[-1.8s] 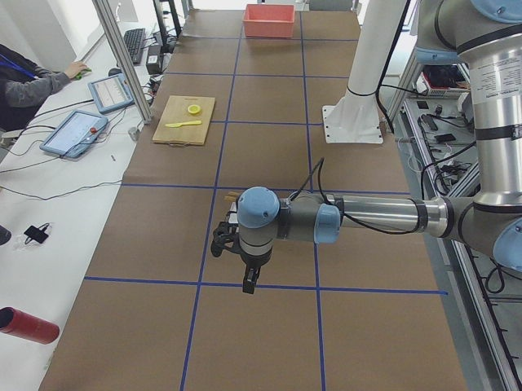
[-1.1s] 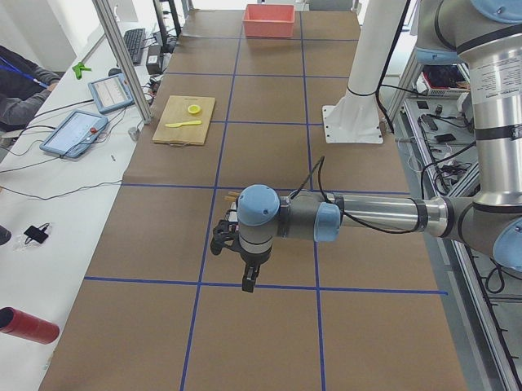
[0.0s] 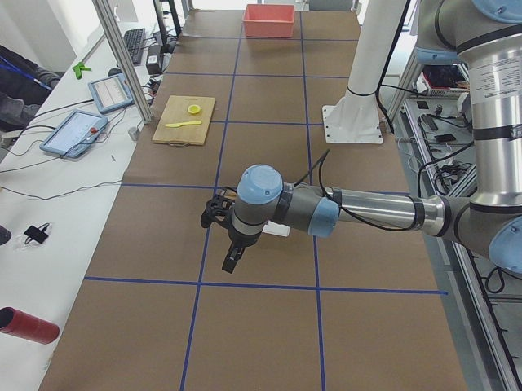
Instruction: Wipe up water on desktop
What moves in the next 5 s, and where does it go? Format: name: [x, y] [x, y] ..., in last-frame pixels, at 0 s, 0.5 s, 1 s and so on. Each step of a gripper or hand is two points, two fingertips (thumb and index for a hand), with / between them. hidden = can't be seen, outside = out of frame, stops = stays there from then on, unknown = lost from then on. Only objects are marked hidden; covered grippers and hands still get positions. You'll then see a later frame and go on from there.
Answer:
robot's left gripper: [230, 268]/[243, 242] [213, 254]/[230, 229] [212, 241]/[229, 218] [226, 232]/[236, 206] [240, 222]/[247, 197] [248, 215]/[254, 193] [251, 209]/[254, 198] [252, 207]/[255, 198] [254, 206]/[256, 198] [255, 204]/[257, 199] [256, 201]/[256, 201]

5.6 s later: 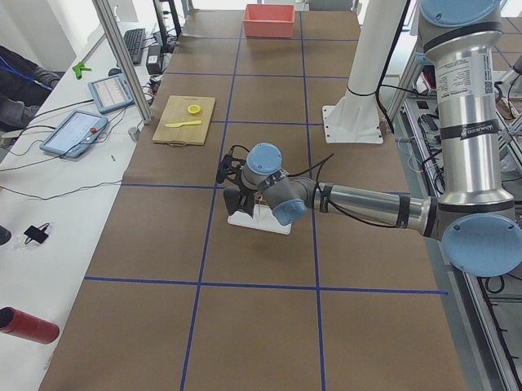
dark gray cloth: [240, 201] [229, 174] [218, 147] [219, 130] [220, 113] [233, 97] [245, 81] [258, 70] [258, 71] [255, 74] [251, 77]
robot's left gripper: [244, 196]/[244, 195] [232, 174]/[232, 173] [221, 141]/[221, 140] [221, 116]/[221, 115] [222, 92]/[222, 92] [232, 73]/[231, 73] [252, 65]/[251, 64] [259, 61]/[259, 60] [260, 61]/[259, 60] [260, 61]/[259, 61] [258, 74]/[255, 61]
robot's right gripper: outside [255, 0]/outside [250, 11]/[243, 5] [249, 33]/[239, 27] [255, 61]/[245, 54] [264, 75]/[253, 66] [266, 78]/[256, 69] [269, 80]/[258, 72] [264, 78]/[260, 74] [262, 76]/[261, 75] [257, 71]/[256, 70]

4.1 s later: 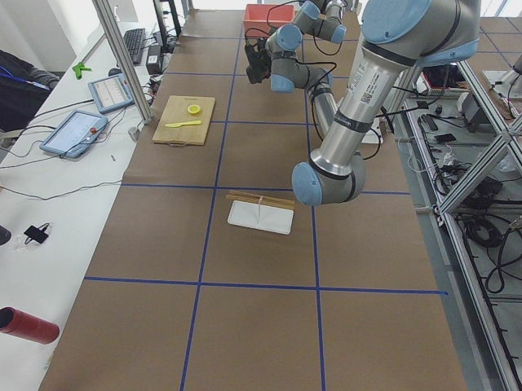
dark gray cloth: [259, 71] [254, 74] [250, 77] [246, 76] [241, 63] [236, 51] [238, 44] [245, 40] [255, 39] [260, 42] [257, 54]
robot's left gripper: [260, 61]/[259, 60] [260, 62]/[259, 61] [257, 77]/[254, 61] [248, 105]/[248, 84] [230, 143]/[235, 122] [224, 194]/[235, 172] [231, 250]/[242, 225] [244, 286]/[250, 257] [246, 290]/[251, 260] stops
robot's right gripper: [263, 77]/[260, 75] [261, 75]/[261, 75] [256, 70]/[255, 69] [244, 59]/[244, 59] [234, 51]/[234, 50] [231, 39]/[231, 38] [234, 34]/[234, 34] [242, 30]/[241, 29] [261, 28]/[261, 28] [259, 31]/[259, 30] [250, 56]/[250, 56]

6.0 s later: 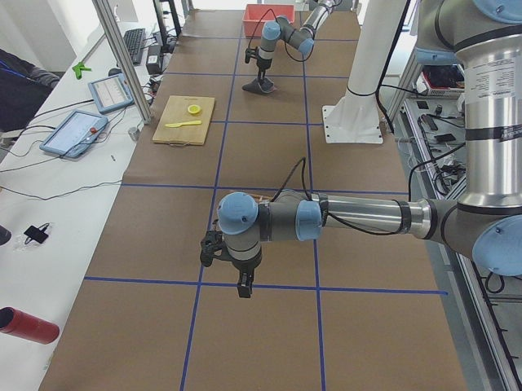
dark gray cloth: [259, 86] [267, 70] [275, 54] [273, 54] [273, 73] [274, 93] [275, 89] [276, 80] [277, 71] [278, 62] [278, 71]
robot's right gripper: [259, 83]/[259, 83] [270, 58]/[270, 58] [276, 40]/[276, 39] [271, 46]/[271, 45] [268, 71]/[268, 71] [273, 88]/[273, 88] [277, 81]/[278, 81] [283, 60]/[283, 59] [284, 44]/[284, 43] [281, 50]/[281, 50] [279, 66]/[279, 66]

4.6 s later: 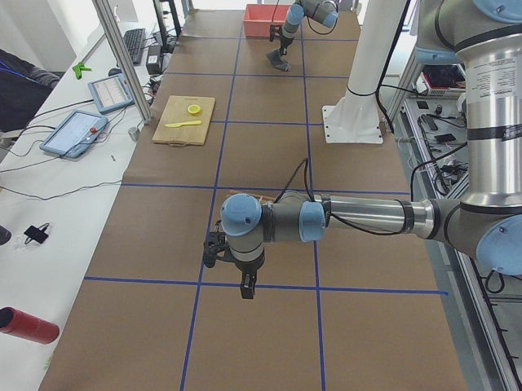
dark gray cloth: [278, 60] [278, 74] [273, 79] [259, 63] [254, 38] [258, 13] [276, 6] [282, 4] [279, 5] [276, 6] [275, 9]
robot's left gripper: [251, 293]/[255, 263] [251, 293]/[255, 263] [251, 293]/[255, 263] [252, 292]/[255, 262] [259, 286]/[261, 256] stops
robot's right gripper: [280, 54]/[280, 53] [280, 71]/[280, 70] [279, 80]/[279, 80] [266, 62]/[266, 61] [253, 27]/[253, 27] outside outside outside outside outside outside

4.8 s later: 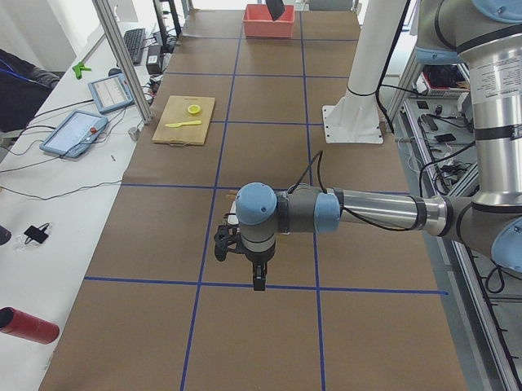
dark gray cloth: [275, 7] [276, 11] [277, 15] [278, 19] stops
human hand on the left: outside outside outside outside [49, 82]/[55, 85] [44, 84]/[49, 88] [42, 86]/[46, 91] [42, 89]/[46, 93] stops
robot's right gripper: outside outside outside outside outside [264, 0]/outside [264, 3]/outside [265, 3]/outside stops

